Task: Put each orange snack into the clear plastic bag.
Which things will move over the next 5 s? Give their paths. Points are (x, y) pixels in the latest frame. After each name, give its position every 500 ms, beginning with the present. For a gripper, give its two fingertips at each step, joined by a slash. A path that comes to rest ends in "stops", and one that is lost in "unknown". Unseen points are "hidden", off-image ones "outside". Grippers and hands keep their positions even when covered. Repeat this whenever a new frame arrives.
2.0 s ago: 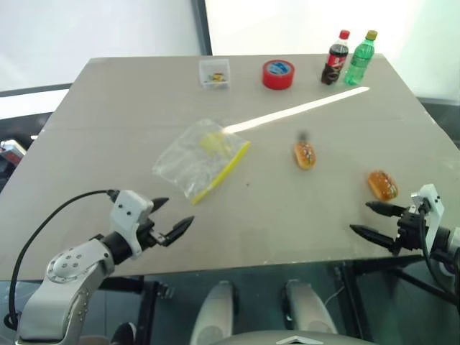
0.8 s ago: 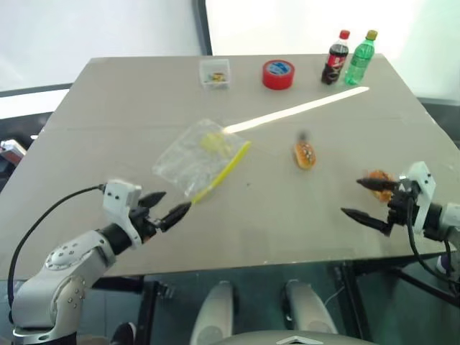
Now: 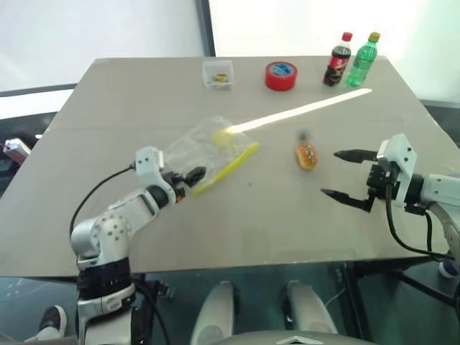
clear zip bag with yellow seal: (211, 153) (213, 152) (211, 154) (225, 161) (234, 162) (231, 160) (234, 151) (247, 132) (244, 134) stops
left gripper: (183, 172)/(206, 168) (190, 173)/(200, 167) (190, 175)/(192, 173) (200, 175)/(202, 173) (209, 176)/(211, 173) (210, 175)/(212, 173) (206, 160)/(211, 160) (189, 127)/(200, 135) (198, 130)/(208, 140) (210, 136)/(213, 140) (210, 137)/(212, 139)
right gripper: (333, 154)/(321, 190) (312, 144)/(300, 183) (307, 148)/(294, 185) (277, 152)/(268, 187) (266, 155)/(260, 182) (263, 163)/(262, 166) (265, 153)/(264, 156) (274, 141)/(272, 145) (269, 138)/(266, 142) (264, 139)/(262, 143) (276, 132)/(267, 152)

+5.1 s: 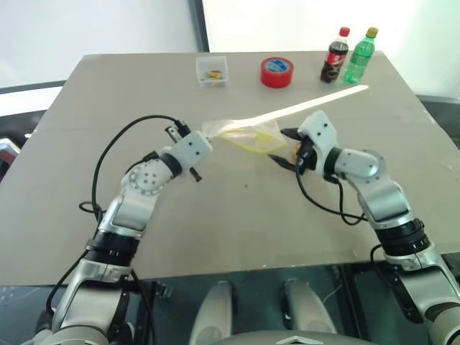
clear zip bag with yellow seal: (246, 135) (245, 135) (244, 136) (243, 136) (241, 136) (241, 135) (243, 134) (232, 131) (231, 131) (231, 131) (236, 131)
orange bread roll: (305, 155) hidden hidden hidden hidden hidden (305, 155) (304, 155) (296, 152) (278, 145) (263, 148)
left gripper: (209, 137)/(211, 139) (208, 137)/(210, 139) (207, 137)/(209, 140) (206, 138)/(208, 140) (214, 143)/(216, 145) (217, 144)/(219, 146) (210, 143)/(212, 145) (201, 144)/(204, 146) (201, 145)/(203, 148) (202, 146)/(204, 148) (208, 146)/(210, 149)
right gripper: (280, 130)/(268, 155) (274, 134)/(265, 152) (266, 137)/(261, 148) (257, 139)/(256, 143) (256, 132)/(251, 148) (261, 122)/(250, 152) (299, 130)/(277, 151) (323, 143)/(297, 152) (308, 145)/(288, 154) (286, 138)/(275, 145) (270, 142)/(263, 149)

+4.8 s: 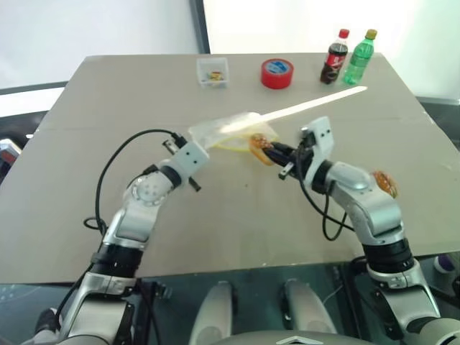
clear zip bag with yellow seal: (234, 132) (238, 131) (242, 130) (243, 128) (248, 131) (249, 133) (254, 139) (258, 144) stops
orange bread roll: (262, 149) (264, 147) (265, 146) (264, 145) (264, 143) (263, 139) (269, 142) (270, 147) stops
orange bread roll: (383, 185) (383, 185) (383, 185) (383, 185) (383, 185) (383, 185) hidden (383, 185) (384, 185) (378, 182) (322, 173)
left gripper: (205, 147)/(207, 149) (213, 146)/(215, 148) (221, 145)/(223, 147) (227, 148)/(229, 150) (231, 152)/(233, 154) (233, 155)/(235, 157) stops
right gripper: (270, 142)/(262, 149) (270, 141)/(264, 148) (270, 140)/(265, 147) (269, 138)/(264, 146) (267, 134)/(261, 140) (266, 134)/(260, 139) (281, 134)/(262, 145) (354, 153)/(327, 167) (384, 169)/(356, 180) (386, 176)/(367, 182) (328, 164)/(320, 171)

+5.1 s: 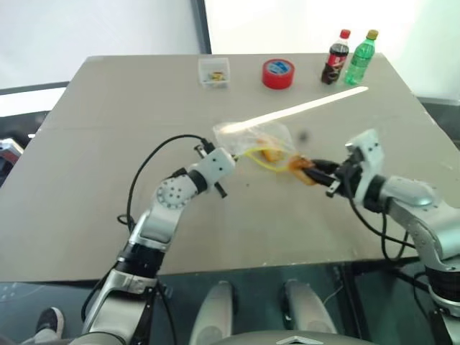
orange bread roll: (270, 148) (265, 147) (257, 143) (255, 141) (255, 143) (258, 146) (261, 152) stops
orange bread roll: (303, 170) (276, 162) (267, 151) (269, 140) (267, 133) (264, 136) (259, 142) (264, 142) stops
left gripper: (236, 157)/(238, 159) (240, 158)/(242, 161) (247, 161)/(250, 163) (252, 164)/(254, 166) (259, 169)/(262, 171) (257, 168)/(260, 170) (255, 166)/(257, 170) (249, 161)/(252, 164) (243, 156)/(245, 159) stops
right gripper: (310, 160)/(302, 169) (280, 152)/(273, 160) (270, 141)/(263, 147) (275, 132)/(270, 139) (272, 130)/(266, 137) (272, 132)/(261, 143) (270, 136)/(253, 153) (284, 137)/(267, 160) (292, 135)/(278, 161) (301, 129)/(293, 160) (296, 139)/(295, 144)

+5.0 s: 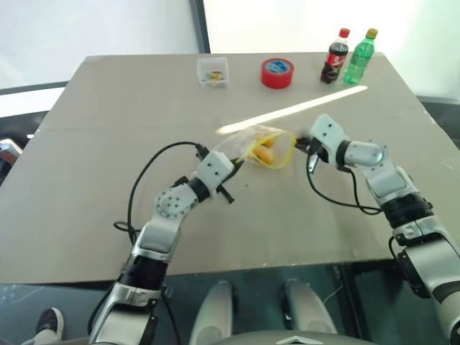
clear zip bag with yellow seal: (256, 146) (256, 147) (256, 147) (255, 145) (277, 138) (279, 142) (279, 143) (280, 145) stops
orange bread roll: (263, 154) (262, 154) (263, 154) (262, 152) (288, 145) (283, 155) stops
orange bread roll: (267, 142) (267, 141) (267, 141) (267, 141) (297, 138) (293, 144) stops
left gripper: (242, 158)/(244, 160) (241, 158)/(244, 160) (241, 158)/(244, 160) (241, 158)/(244, 160) (240, 129)/(242, 132) (241, 138)/(243, 141) (244, 137)/(245, 139) (247, 135)/(248, 138) (251, 137)/(252, 140) stops
right gripper: (296, 139)/(295, 144) (295, 140)/(293, 146) (293, 136)/(291, 151) (292, 141)/(291, 146) (324, 112)/(323, 117) (347, 111)/(335, 134) (306, 110)/(300, 137) (262, 116)/(262, 145) (254, 122)/(256, 149) (256, 134)/(257, 144) (259, 133)/(261, 144)

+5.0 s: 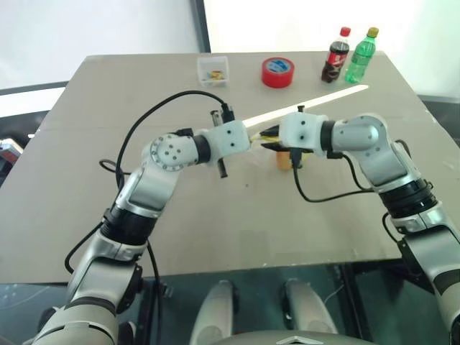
clear zip bag with yellow seal: (282, 147) (282, 146) (282, 146) (282, 146) (281, 145) (280, 143) (279, 142) (278, 142) (280, 142) (280, 142) (279, 91)
orange bread roll: (285, 156) (285, 156) (285, 156) (285, 156) (284, 155) (281, 153) (280, 153) (278, 152) (280, 152) (281, 152) (279, 98)
orange bread roll: (294, 147) (294, 147) (294, 147) (294, 147) (293, 146) (292, 145) (291, 144) (290, 144) (291, 144) (291, 144) (290, 90)
left gripper: (251, 139)/(252, 142) (251, 139)/(252, 142) (252, 140)/(253, 143) (251, 140)/(252, 144) (247, 139)/(248, 143) (241, 136)/(242, 140) (242, 133)/(244, 137) (243, 132)/(244, 135) (246, 131)/(247, 135) (246, 131)/(247, 135) (239, 75)/(241, 80)
right gripper: (259, 133)/(261, 144) (258, 136)/(258, 139) (263, 135)/(263, 138) (278, 135)/(278, 139) (296, 132)/(296, 136) (328, 127)/(328, 131) (327, 122)/(327, 126) (328, 103)/(322, 129) (321, 101)/(314, 134) (317, 117)/(316, 122) (324, 70)/(321, 76)

